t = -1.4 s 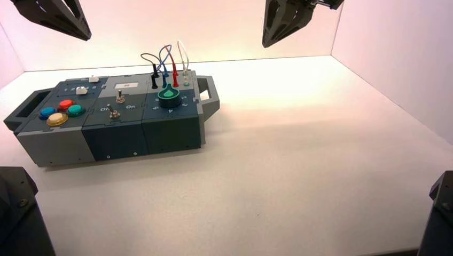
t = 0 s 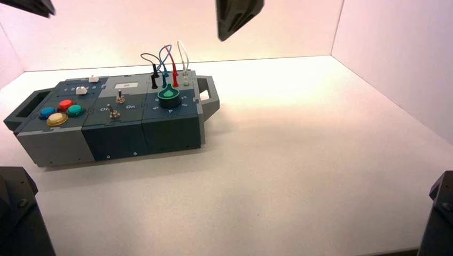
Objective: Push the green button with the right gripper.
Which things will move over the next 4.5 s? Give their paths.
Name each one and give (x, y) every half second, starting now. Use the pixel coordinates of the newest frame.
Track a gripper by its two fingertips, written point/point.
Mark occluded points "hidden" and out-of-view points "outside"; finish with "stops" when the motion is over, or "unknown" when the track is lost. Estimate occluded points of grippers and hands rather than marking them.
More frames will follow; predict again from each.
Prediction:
left gripper: (49, 18)/(54, 15) (2, 25)/(9, 23) outside outside outside outside outside outside outside outside
right gripper: (219, 39)/(222, 41) (168, 50)/(171, 51) (141, 61)/(144, 62) (114, 72)/(117, 72) (88, 83)/(91, 83) (81, 95)/(84, 95) (76, 105)/(78, 105) (77, 106)/(80, 106) stops

